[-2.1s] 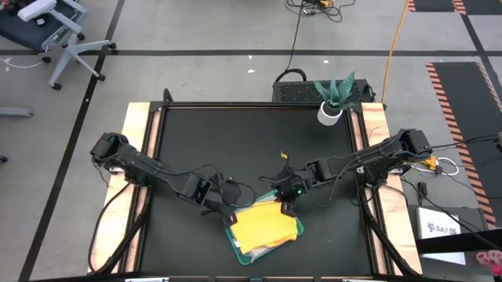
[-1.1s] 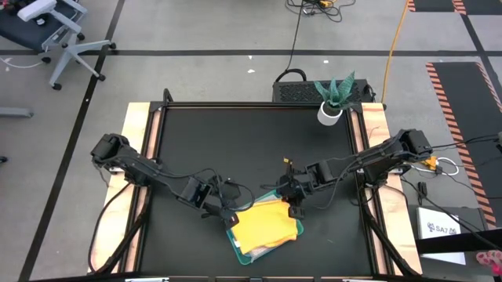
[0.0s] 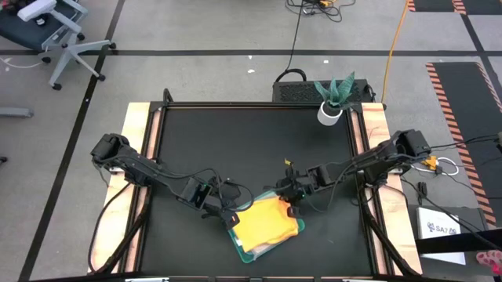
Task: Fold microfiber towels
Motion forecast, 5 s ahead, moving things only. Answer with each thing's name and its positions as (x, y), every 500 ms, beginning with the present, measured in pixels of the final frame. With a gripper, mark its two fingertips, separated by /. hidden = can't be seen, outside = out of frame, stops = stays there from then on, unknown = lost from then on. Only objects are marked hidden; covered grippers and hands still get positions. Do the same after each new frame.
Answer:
green basket of folded towels: (264, 225) (268, 219) (268, 219) (268, 219) (268, 219) (267, 209) (253, 183) stops
robot's left gripper: (235, 199)/(238, 207) (235, 200)/(238, 207) (235, 200)/(238, 207) (235, 200)/(238, 207) (234, 199)/(237, 206) (234, 199)/(237, 206) (234, 199)/(237, 207) (234, 199)/(237, 207) (230, 195)/(233, 202) (207, 187)/(212, 192) (218, 184)/(224, 189)
robot's right gripper: (280, 199)/(280, 199) (276, 195)/(276, 195) (274, 187)/(274, 187) (278, 186)/(277, 181) (274, 185)/(273, 180) (274, 174)/(274, 172) (276, 158)/(276, 158) stops

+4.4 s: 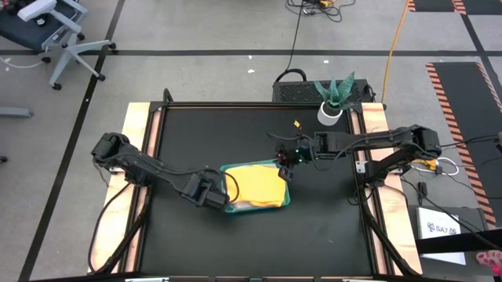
robot's left gripper: (208, 184)/(213, 189) (217, 187)/(222, 192) (215, 177)/(221, 182) (207, 168)/(209, 170) (210, 188)/(210, 188) (199, 158)/(200, 158) (204, 166)/(204, 166) (200, 163)/(200, 163) (196, 159)/(196, 159) (201, 164)/(201, 164) (201, 161)/(201, 161)
robot's right gripper: (273, 161)/(274, 158) (273, 161)/(274, 158) (274, 160)/(275, 159) (288, 154)/(288, 154) (294, 185)/(294, 185) (307, 170)/(307, 170) (303, 172)/(303, 172) (323, 154)/(323, 154) (320, 154)/(320, 154) (319, 149)/(319, 149) (323, 139)/(323, 139)

